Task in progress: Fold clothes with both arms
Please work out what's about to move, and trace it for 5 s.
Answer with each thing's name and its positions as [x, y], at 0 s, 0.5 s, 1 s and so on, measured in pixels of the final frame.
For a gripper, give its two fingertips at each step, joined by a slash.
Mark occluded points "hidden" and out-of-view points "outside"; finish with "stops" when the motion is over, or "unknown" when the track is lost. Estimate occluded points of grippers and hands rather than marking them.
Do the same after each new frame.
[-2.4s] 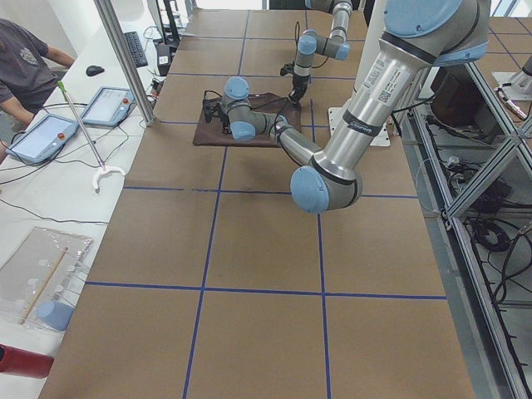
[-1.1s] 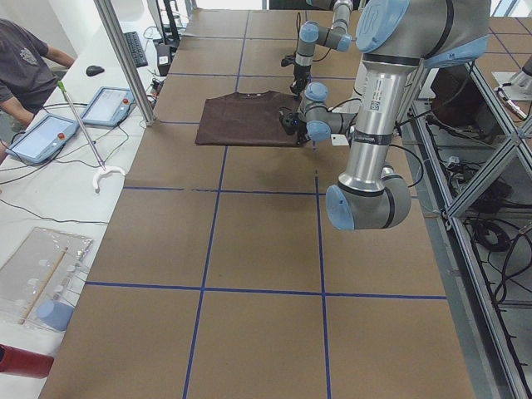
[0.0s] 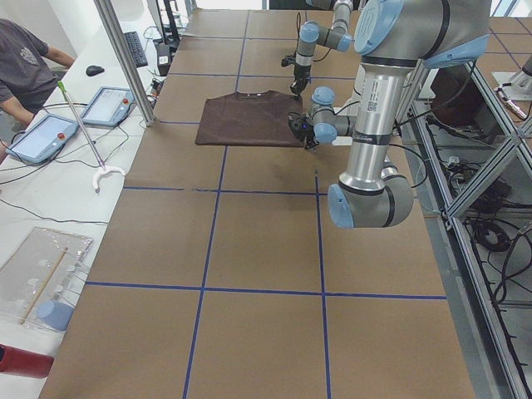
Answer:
dark brown T-shirt: [249, 121] [249, 121] [249, 121] [252, 120] [260, 119] [268, 117] [264, 119] [258, 122] [251, 125] [241, 126] [232, 126]
robot's left gripper: [306, 148]/[302, 141] [306, 149]/[301, 142] [305, 148]/[302, 143] [303, 144]/[303, 144] [306, 130]/[306, 129] [323, 117]/[323, 117] [296, 113]/[296, 113] [256, 122]/[255, 122] [234, 132]/[234, 132] [198, 146]/[198, 144] [189, 143]/[190, 125]
robot's right gripper: [297, 101]/[297, 100] [296, 100]/[297, 100] [296, 100]/[297, 100] [296, 100]/[297, 100] [298, 94]/[299, 94] [305, 86]/[306, 86] [281, 82]/[282, 82] [251, 88]/[251, 88] [237, 94]/[238, 94] [212, 100]/[216, 98] [199, 80]/[210, 77]

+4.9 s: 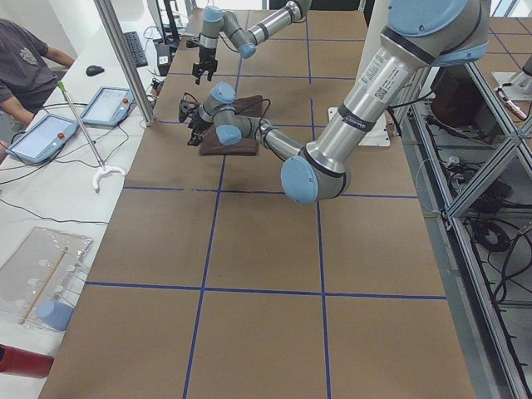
robot's left gripper: [189, 143]/[190, 129] [180, 152]/[185, 133] [151, 195]/[165, 176] [144, 223]/[160, 200] [151, 247]/[167, 222] [182, 267]/[194, 240] [218, 279]/[227, 250] [217, 276]/[227, 247] [212, 270]/[223, 242] [207, 265]/[220, 237] [207, 265]/[220, 237]
robot's right gripper: [199, 85]/[209, 81] [204, 61]/[212, 58] [211, 35]/[215, 28] [218, 18]/[220, 10] [232, 17]/[234, 9] [247, 16]/[247, 9] stops

